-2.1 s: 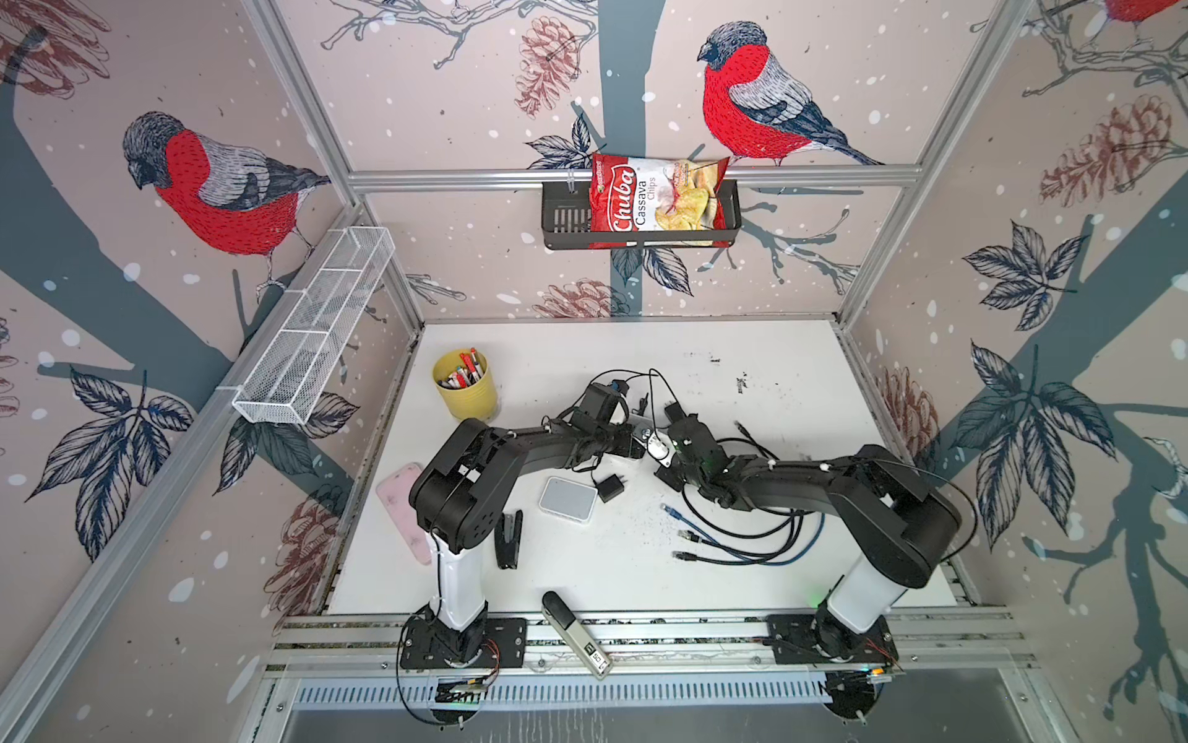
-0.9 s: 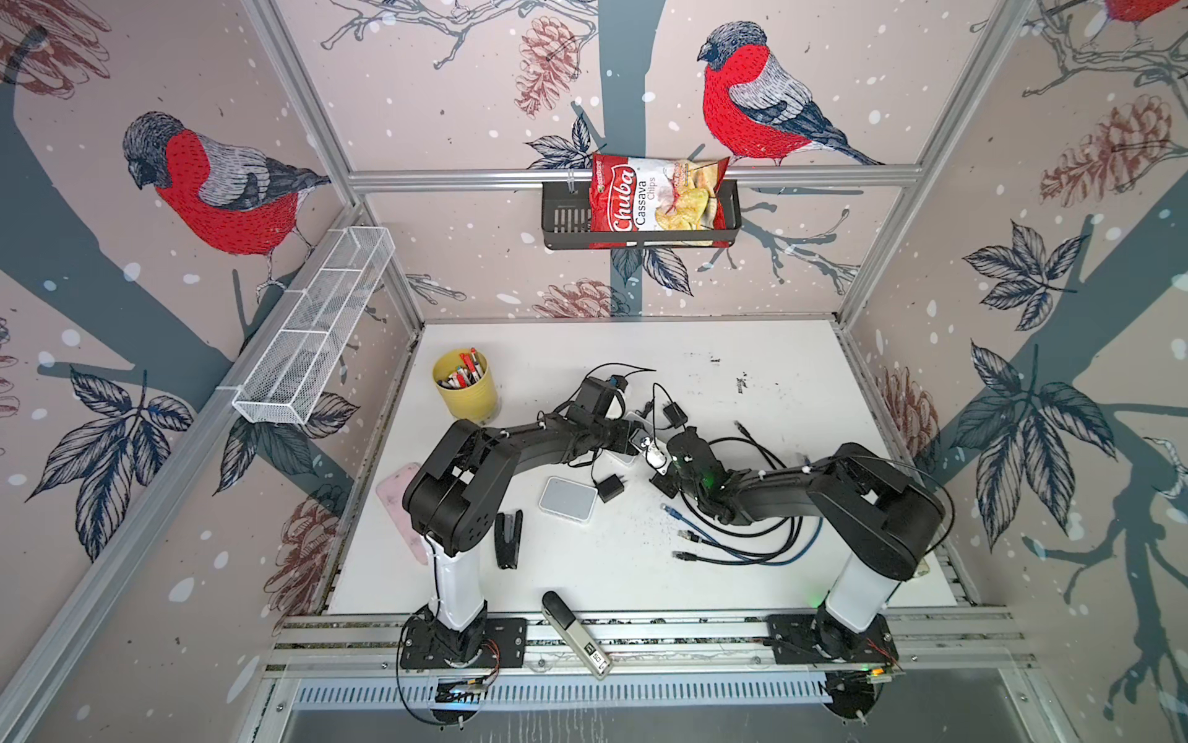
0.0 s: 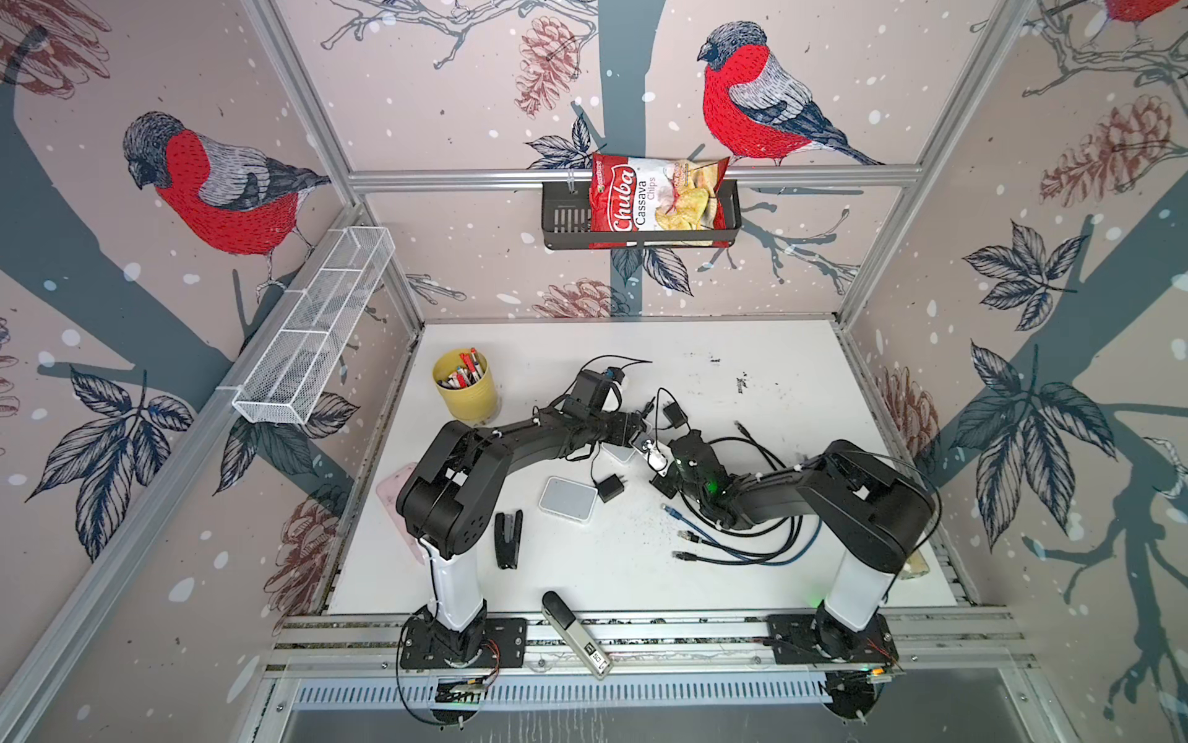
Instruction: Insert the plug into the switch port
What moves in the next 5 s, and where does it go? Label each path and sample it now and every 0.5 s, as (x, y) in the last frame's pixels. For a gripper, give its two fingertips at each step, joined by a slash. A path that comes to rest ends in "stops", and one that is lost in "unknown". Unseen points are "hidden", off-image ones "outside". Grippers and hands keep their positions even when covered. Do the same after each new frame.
white network switch: (629, 440) (631, 438) (631, 437) (631, 437) (635, 434) (641, 432) (646, 429) (655, 424) stops
robot's left gripper: (614, 421)/(645, 428) (610, 415)/(640, 420) (611, 409)/(632, 411) (607, 416)/(626, 417) (621, 419)/(637, 421) (626, 421)/(640, 423) (630, 421)/(643, 424) (637, 429)/(650, 433) (642, 433)/(654, 438) (644, 431)/(656, 437) (635, 432)/(659, 442)

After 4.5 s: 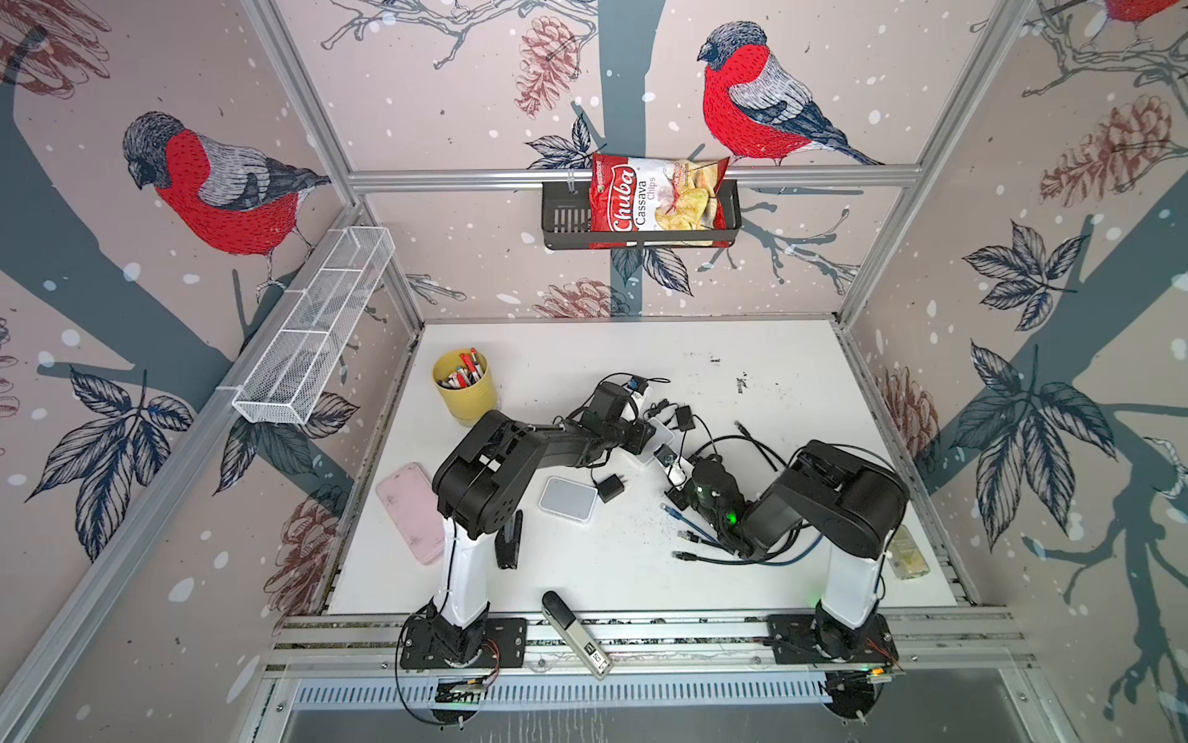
white network switch: (659, 424) (655, 418) (654, 408) (657, 392) (646, 384) (633, 379) stops
robot's left gripper: (644, 431)/(656, 437) (635, 432)/(659, 442) (621, 416)/(655, 425) (609, 410)/(645, 416) (604, 413)/(640, 419) (601, 417)/(637, 422) stops
robot's right gripper: (664, 460)/(667, 457) (663, 456)/(665, 454) (667, 436)/(670, 434) (673, 412)/(677, 410) (660, 399)/(663, 397) (651, 396)/(654, 394) (649, 394)/(665, 384) (658, 397)/(695, 380) (665, 415)/(706, 401) (667, 455)/(690, 441) (666, 498)/(683, 488)

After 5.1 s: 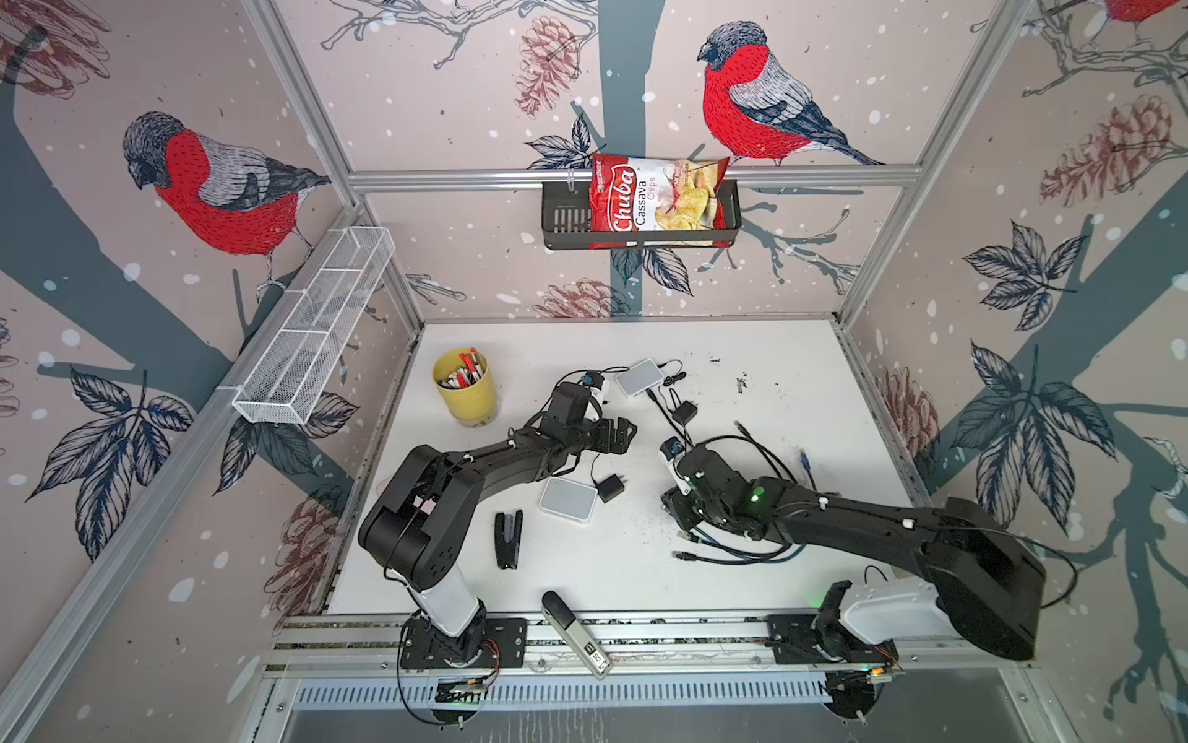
robot's left gripper: (599, 423)/(635, 429) (597, 422)/(633, 428) (597, 421)/(633, 428) (595, 419)/(631, 426) (595, 420)/(631, 427) (596, 419)/(632, 427) (596, 419)/(631, 426) (597, 405)/(634, 413) (602, 377)/(637, 393) (611, 365)/(638, 392) (619, 362)/(642, 390)
robot's right gripper: (663, 499)/(679, 488) (675, 496)/(685, 483) (678, 518)/(685, 504) (676, 524)/(682, 511) (672, 520)/(676, 510) (674, 519)/(679, 508) (674, 517)/(676, 513) (686, 496)/(689, 492) (698, 460)/(702, 456) stops

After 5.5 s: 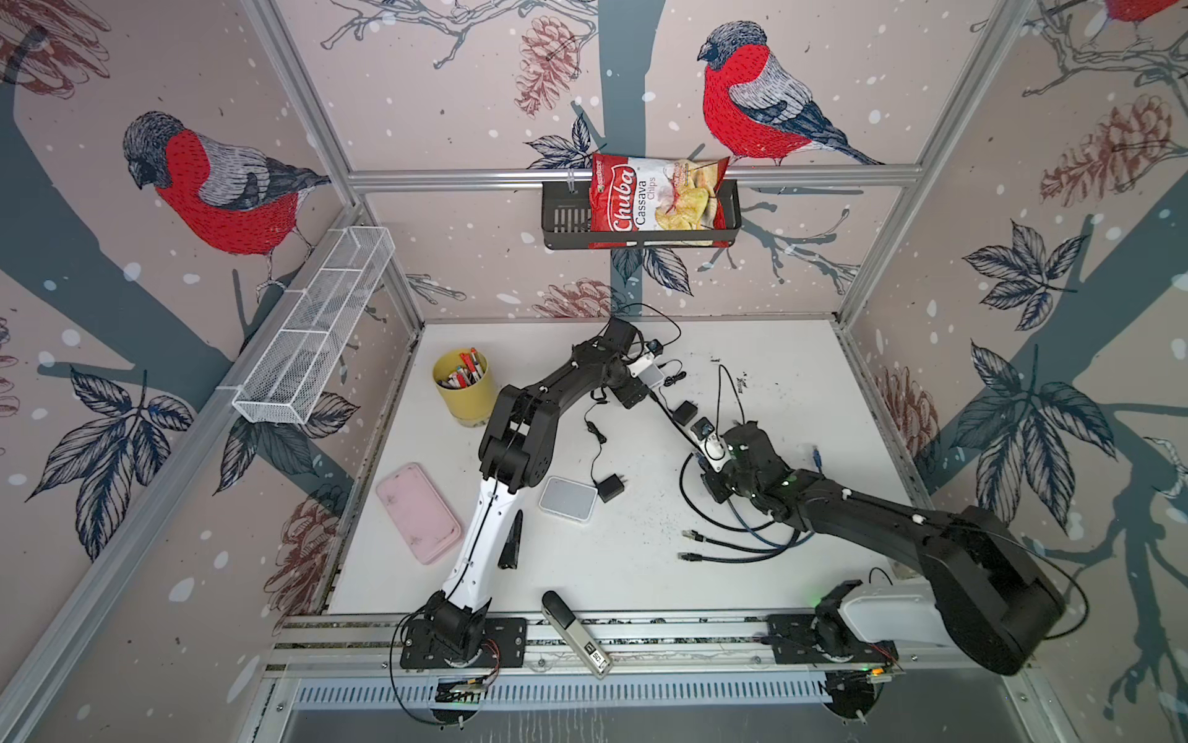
white network switch: (644, 375) (646, 377) (650, 399) (659, 425) (654, 430) (646, 434) (641, 438) stops
black power adapter: (685, 411) (687, 411) (695, 414) (704, 420) stops
robot's left gripper: (624, 374)/(642, 397) (626, 378)/(642, 398) (628, 395)/(647, 415) (628, 427)/(648, 447) (623, 426)/(650, 451) (610, 406)/(641, 423) (623, 408)/(653, 415) (633, 410)/(664, 418) stops
robot's right gripper: (702, 464)/(706, 461) (702, 462)/(706, 459) (699, 455)/(703, 452) (680, 467)/(683, 463) (676, 469)/(679, 465) (675, 469)/(678, 465) (663, 467)/(666, 463) (662, 467)/(664, 463) (654, 464)/(656, 460) stops

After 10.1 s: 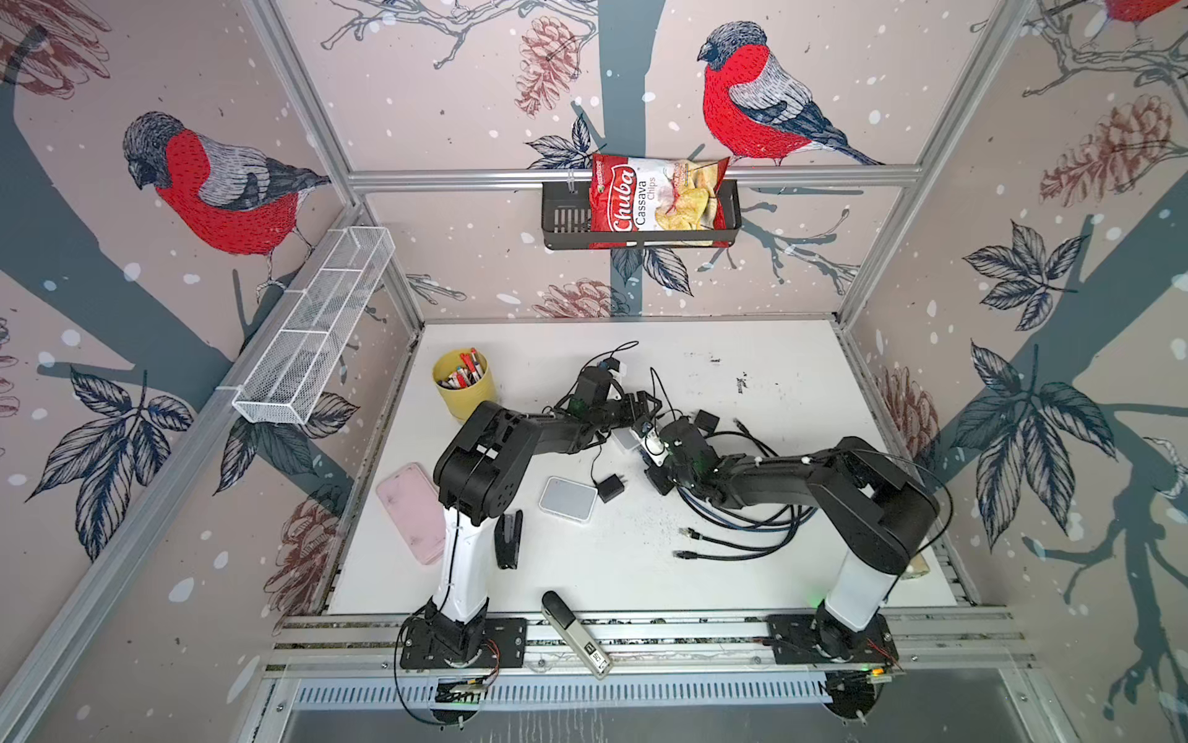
robot's right gripper: (645, 460)/(648, 456) (654, 457)/(658, 454) (656, 474)/(660, 470) (657, 485)/(661, 482) (654, 480)/(658, 477) (652, 474)/(656, 471) (651, 471)/(654, 468) (648, 464)/(652, 460) stops

